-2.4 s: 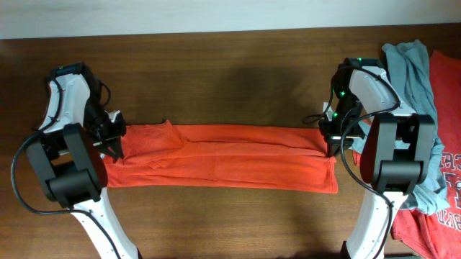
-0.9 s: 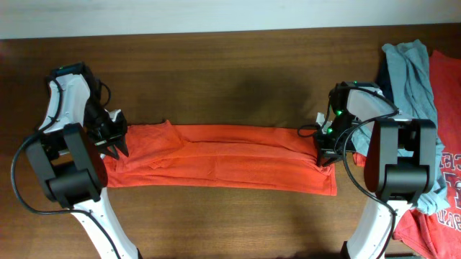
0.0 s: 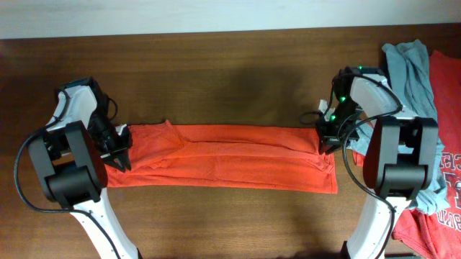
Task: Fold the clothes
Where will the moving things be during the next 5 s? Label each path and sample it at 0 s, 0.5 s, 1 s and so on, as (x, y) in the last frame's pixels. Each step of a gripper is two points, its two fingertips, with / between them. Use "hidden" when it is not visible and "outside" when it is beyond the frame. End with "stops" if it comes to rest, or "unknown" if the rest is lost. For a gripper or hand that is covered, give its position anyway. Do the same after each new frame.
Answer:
orange-red T-shirt with white logo: (214, 157) (214, 157) (214, 157) (214, 157) (220, 155) (235, 151) (221, 152) (214, 153) (212, 153) stops
robot's left gripper: (126, 171)/(130, 169) (107, 145)/(122, 140) (104, 142)/(120, 137) (104, 142)/(120, 137) (105, 142)/(120, 137) (105, 142)/(120, 138) (107, 141)/(123, 137) stops
robot's right gripper: (320, 153)/(326, 153) (334, 133)/(356, 140) (322, 156)/(341, 162) (315, 159)/(326, 162) (323, 157)/(323, 157) (339, 130)/(339, 130) (288, 134)/(288, 134) (261, 138)/(261, 138) (253, 145)/(253, 145) (228, 149)/(235, 145) (233, 136)/(243, 131)

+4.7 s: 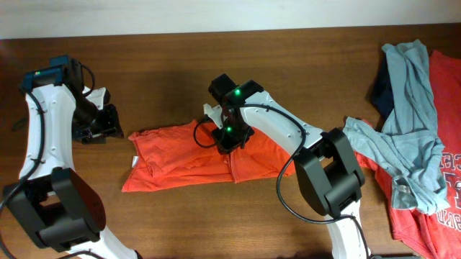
orange-red T-shirt with white logo: (210, 153) (210, 153) (210, 153) (211, 152) (203, 151) (148, 149) (143, 147) (163, 147) stops
robot's left gripper: (108, 140)/(123, 135) (104, 140)/(127, 133) (121, 150)/(145, 144) (135, 155)/(156, 150) (155, 155)/(158, 155) (97, 158)/(97, 158) (108, 130)/(109, 129) (158, 127)/(159, 127) (183, 127)/(191, 127) (153, 117)/(160, 116) (128, 118)/(141, 117)
robot's right gripper: (220, 153)/(227, 148) (259, 114)/(278, 107) (292, 109)/(314, 106) (293, 110)/(314, 107) (293, 112)/(315, 109) (303, 111)/(325, 109) (305, 112)/(327, 110) (306, 113)/(327, 111) (306, 113)/(327, 111) (290, 116)/(300, 114) (222, 130)/(237, 116)

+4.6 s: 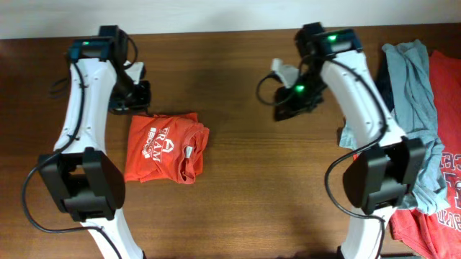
orange-red T-shirt with white logo: (165, 147) (165, 148) (164, 148) (176, 143) (205, 129) (211, 126) (212, 126) (212, 126) (213, 125) stops
robot's left gripper: (139, 113)/(148, 112) (127, 116)/(140, 115) (128, 125)/(140, 125) (123, 130)/(134, 129) (127, 128)/(137, 127) (166, 100)/(175, 101) (174, 127)/(184, 128) (175, 128)/(184, 128) (175, 128)/(184, 129) (175, 128)/(184, 129) (175, 131)/(182, 132)
robot's right gripper: (273, 119)/(285, 115) (214, 133)/(230, 118) (180, 135)/(181, 134) (197, 129)/(202, 126) (225, 118)/(238, 114) (246, 124)/(263, 117) (247, 140)/(261, 133) (245, 140)/(259, 131) (249, 140)/(254, 136) (272, 117)/(272, 117) (272, 120)/(282, 116)

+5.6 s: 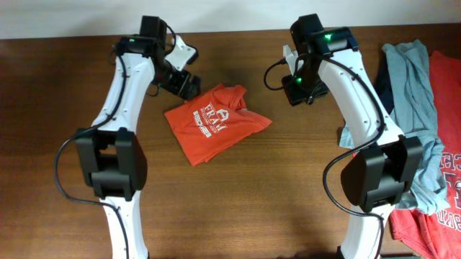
orange-red T-shirt with white logo: (215, 123) (215, 124) (195, 129) (110, 129) (81, 137) (81, 137) (81, 137) (79, 138) (73, 139) (72, 142) (70, 145)
robot's left gripper: (173, 81)/(199, 94) (189, 98)/(206, 108) (187, 117)/(188, 117) (81, 132)/(82, 132) (48, 146)/(61, 132) (58, 94)/(78, 87) (55, 107)/(75, 101) (62, 107)/(62, 107) (36, 125)/(42, 121) (22, 147)/(41, 133) (38, 137)/(53, 123)

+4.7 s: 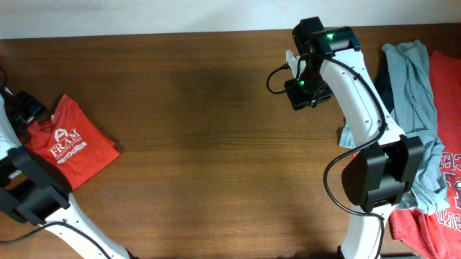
orange-red T-shirt with white logo: (71, 144) (69, 146) (67, 148) (68, 146) (81, 136) (89, 129) stops
robot's left gripper: (26, 133)/(43, 117) (51, 138)/(64, 126) (42, 148)/(57, 133) (44, 145)/(63, 130) (75, 119)/(99, 115) (51, 94)/(87, 88) (114, 72)/(150, 75) (111, 131)/(150, 130) (82, 151)/(132, 148) (79, 177)/(129, 173) (85, 202)/(134, 199)
robot's right gripper: (295, 107)/(308, 103) (295, 108)/(308, 103) (295, 109)/(308, 104) (295, 109)/(309, 105) (296, 110)/(309, 106) (295, 109)/(310, 104) (297, 86)/(331, 82) (319, 98)/(360, 96) (320, 134)/(360, 130) (313, 152)/(350, 150) (316, 150)/(355, 147)

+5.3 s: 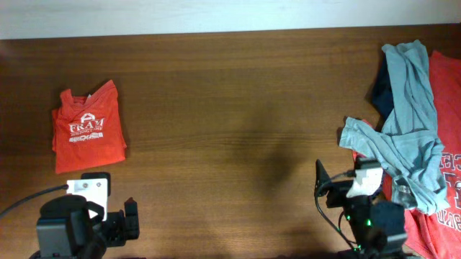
robot's left gripper: (85, 203)/(134, 199) (85, 203)/(134, 199) (85, 203)/(134, 199) (85, 203)/(134, 199) (86, 180)/(133, 175) (104, 164)/(145, 161) (108, 167)/(148, 163) stops
robot's right gripper: (319, 161)/(357, 156) (332, 152)/(370, 151) (328, 156)/(365, 156) stops

